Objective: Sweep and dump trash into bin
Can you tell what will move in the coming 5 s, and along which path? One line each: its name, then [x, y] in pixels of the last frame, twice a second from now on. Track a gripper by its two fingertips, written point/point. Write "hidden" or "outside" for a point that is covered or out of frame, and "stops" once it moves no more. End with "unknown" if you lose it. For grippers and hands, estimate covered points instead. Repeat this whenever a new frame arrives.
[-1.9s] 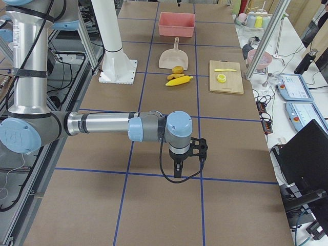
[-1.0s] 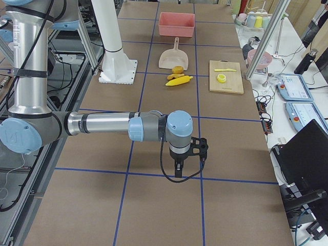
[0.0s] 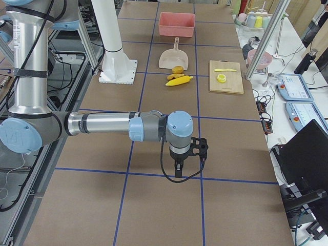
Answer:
robot's left gripper: outside/[179, 3] outside/[179, 2] outside/[178, 1] outside/[177, 1] outside outside outside outside outside outside/[180, 1] [189, 6]/[186, 10]
robot's right gripper: [180, 156]/[179, 174] [180, 154]/[179, 173] [179, 152]/[178, 170] [181, 145]/[178, 164] [179, 137]/[175, 154] [173, 130]/[170, 145] [162, 121]/[159, 136] [151, 121]/[149, 135] [146, 122]/[144, 135] [142, 123]/[141, 135] [140, 125]/[139, 137]

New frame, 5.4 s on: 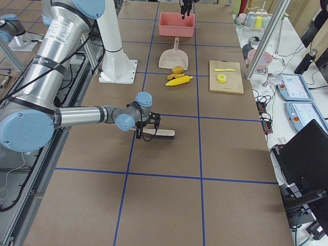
beige hand brush with black bristles: [154, 133] [157, 131] [160, 128] [169, 114] [179, 99] [175, 90] [173, 86] [173, 85] [171, 83] [170, 81] [170, 77]
robot's left gripper: [187, 18]/[182, 20] [183, 29]/[174, 31] [183, 33]/[173, 36] [179, 34]/[169, 36] [176, 37]/[166, 39] [177, 35]/[167, 37] [177, 36]/[167, 37] [181, 36]/[171, 38] [183, 41]/[172, 42] [181, 44]/[171, 45] [180, 45]/[171, 46]
robot's right gripper: [140, 128]/[138, 138] [140, 131]/[140, 135] [146, 127]/[145, 131] [154, 116]/[153, 119] [165, 99]/[165, 102] [161, 89]/[161, 92] [158, 86]/[158, 89] [160, 85]/[160, 88] [160, 83]/[160, 85] [159, 81]/[159, 83] [159, 77]/[159, 79]

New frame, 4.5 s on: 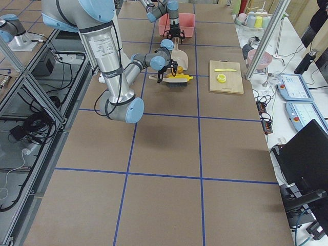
beige hand brush with black bristles: [170, 80] [170, 76] [170, 72] [170, 69] [169, 66] [169, 64] [169, 63] [169, 62] [169, 62] [170, 64] [172, 66]
yellow toy corn cob: [179, 78] [179, 74] [179, 71] [178, 68] [178, 65] [177, 63] [177, 61] stops
brown toy potato: [178, 70] [177, 67] [177, 63] [177, 61] [178, 58] [178, 56] stops
tan toy ginger root: [174, 75] [174, 71] [173, 67] [172, 64] [172, 61] [172, 59] stops
robot's right gripper: [158, 81]/[158, 83] [159, 77]/[159, 79] [160, 72]/[160, 75] [158, 68]/[158, 71] [157, 65]/[157, 67] [157, 61]/[156, 64] [156, 58]/[156, 60] [156, 58]/[156, 61] [157, 60]/[157, 63] [159, 62]/[158, 65] [159, 65]/[158, 68]

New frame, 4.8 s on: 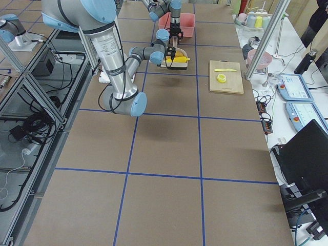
beige hand brush with black bristles: [171, 65] [173, 69] [174, 76] [171, 88] [168, 100] [164, 111] [160, 122] [159, 123] [158, 122] stops
beige dustpan: [174, 55] [175, 55] [177, 55] [178, 54] [179, 53] [179, 54] [179, 54] [179, 54] [179, 55] [179, 56] [181, 53]
brown toy potato: [178, 54] [179, 54] [180, 54] [181, 53] [182, 52] [182, 52] [182, 52] [182, 53] [183, 54] [183, 55] [184, 52]
robot's left gripper: [178, 45]/[169, 45] [177, 44]/[171, 44] [177, 43]/[173, 43] [178, 40]/[174, 40] stops
robot's right gripper: [159, 64]/[158, 67] [160, 69]/[160, 72] [164, 74]/[164, 76] [161, 85]/[161, 88] [154, 102]/[154, 105] [149, 115]/[148, 118] [146, 122]/[146, 125] [146, 122]/[146, 125] [145, 122]/[145, 125] [144, 120]/[144, 123] [144, 119]/[144, 122]

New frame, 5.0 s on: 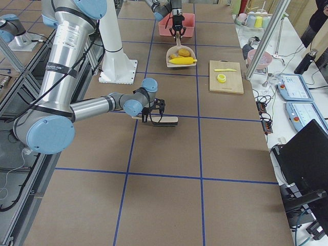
beige dustpan: [180, 54] [182, 41] [183, 27] [184, 14] [176, 8] [171, 8] [166, 8] [167, 6] [168, 5] [169, 4] [172, 3]
yellow toy corn cob: [182, 60] [184, 46] [185, 32] [186, 18] [177, 13] [172, 13] [168, 14] [172, 15] hidden hidden hidden
brown toy potato: [184, 53] [184, 39] [184, 25] [184, 12] [175, 6] [171, 6] [168, 7] [172, 11] [175, 19] [175, 25] [174, 25]
tan toy ginger root: [177, 56] [177, 43] [178, 30] [179, 17] [171, 11] [166, 11] [162, 11] [165, 17] hidden hidden hidden
robot's left gripper: [179, 42]/[175, 43] [181, 34]/[177, 34] [181, 18]/[178, 19] [176, 4]/[173, 6] outside outside outside outside outside outside outside
robot's right gripper: [144, 119]/[144, 122] [143, 120]/[143, 123] [142, 121]/[142, 124] [143, 117]/[142, 126] [148, 113]/[147, 125] [160, 112]/[159, 125] [168, 120]/[171, 133] [176, 127]/[178, 141] [181, 142]/[180, 157] [185, 145]/[182, 161] [191, 152]/[187, 169]

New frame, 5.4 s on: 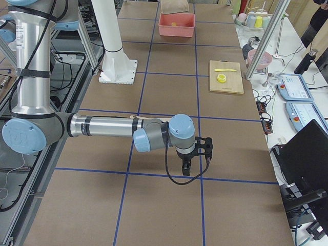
beige dustpan: [174, 3] [165, 16] [169, 27] [172, 36] [173, 43] [175, 51] [175, 55] [173, 57] [172, 58] stops
robot's left gripper: outside [170, 4]/[166, 3] [176, 16]/[173, 15] [184, 25]/[180, 23] [184, 33]/[181, 31] [183, 38]/[179, 37] [180, 42]/[176, 42] [178, 43]/[174, 42] [178, 44]/[174, 43] [177, 46]/[173, 45] [176, 46]/[172, 46]

